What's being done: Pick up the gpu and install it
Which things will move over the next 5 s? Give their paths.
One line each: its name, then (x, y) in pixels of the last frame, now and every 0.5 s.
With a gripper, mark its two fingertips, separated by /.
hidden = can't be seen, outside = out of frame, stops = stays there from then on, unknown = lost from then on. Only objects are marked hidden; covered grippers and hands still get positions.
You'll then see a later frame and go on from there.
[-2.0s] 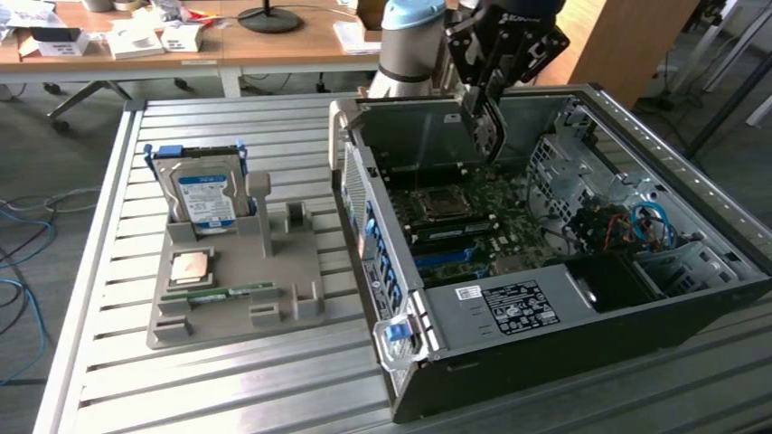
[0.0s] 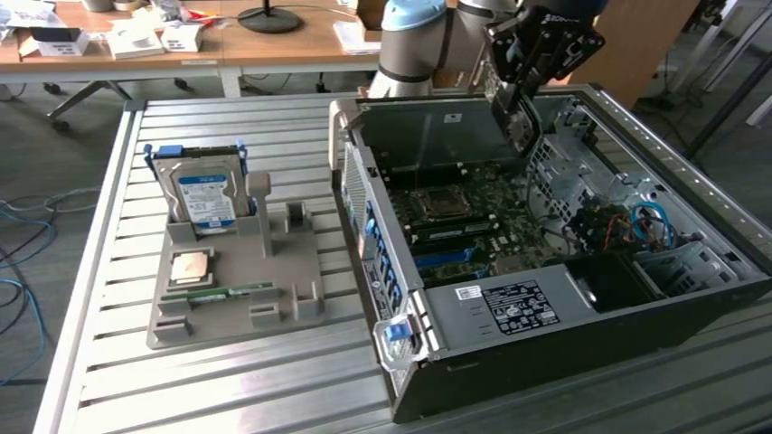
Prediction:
graphics card: (514, 113) (521, 113) (525, 112) stops
gripper: (519, 102)/(506, 102) (526, 101)/(514, 102) (530, 101)/(518, 101) (531, 101)/(519, 101) (535, 100)/(524, 101) stops

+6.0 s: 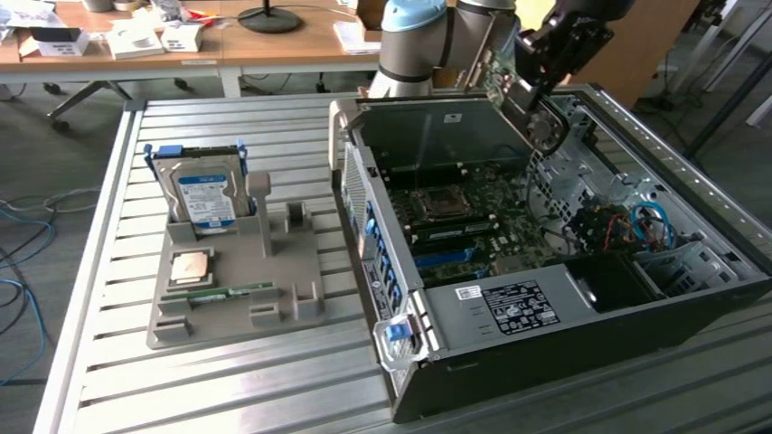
graphics card: (523, 106) (521, 106) (519, 106) (516, 106) (514, 106) (513, 106) (510, 107) stops

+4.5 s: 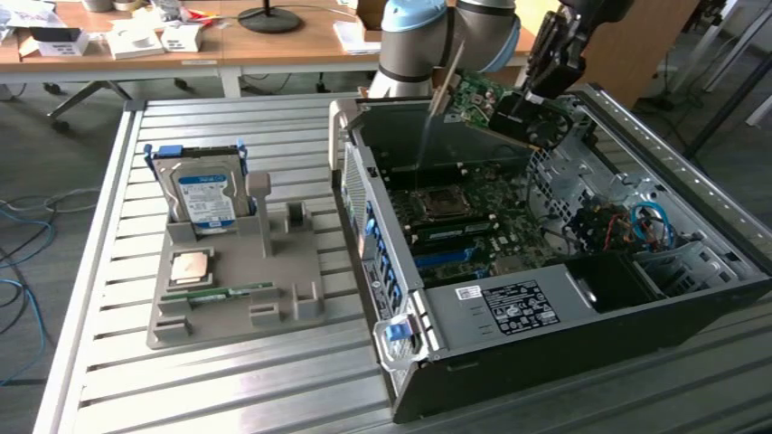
graphics card: (507, 110) (506, 111) (506, 113) (506, 114) (506, 115) (507, 116) (507, 116) (510, 117) (514, 118) (518, 118) (522, 119)
gripper: (520, 105)/(520, 112) (519, 106)/(521, 114) (519, 107)/(522, 115) (519, 108)/(523, 116) (519, 109)/(524, 117) (521, 110)/(526, 118) (521, 111)/(527, 119) (522, 111)/(528, 119) (527, 111)/(532, 119) (532, 111)/(538, 119) (535, 111)/(541, 119)

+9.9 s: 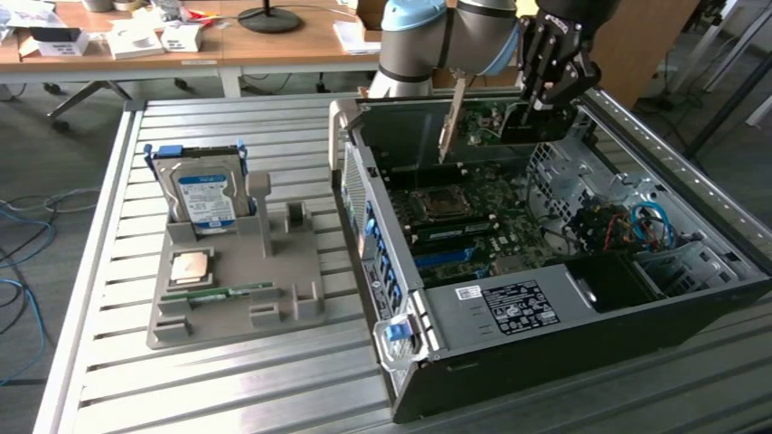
graphics card: (511, 121) (510, 121) (508, 125) (507, 128) (508, 130) (508, 133) (509, 137) (507, 140) (507, 142) stops
gripper: (523, 111)/(529, 120) (523, 113)/(528, 121) (520, 118)/(526, 126) (519, 120)/(525, 128) (521, 123)/(527, 132) (523, 126)/(528, 135) (522, 128)/(528, 137) (521, 132)/(526, 141) (521, 133)/(526, 142) (520, 135)/(525, 143) (517, 141)/(522, 150)

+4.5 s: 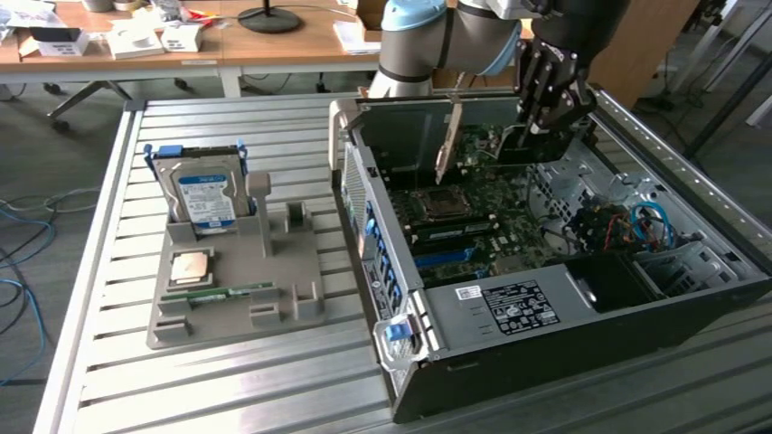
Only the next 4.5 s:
graphics card: (507, 142) (505, 147) (504, 149) (503, 149) (500, 150) (499, 151) (496, 154) stops
gripper: (520, 135)/(525, 143) (517, 141)/(522, 150) (517, 142)/(522, 150) (516, 142)/(521, 150) (512, 142)/(518, 150) (511, 142)/(516, 151) (509, 146)/(514, 154) stops

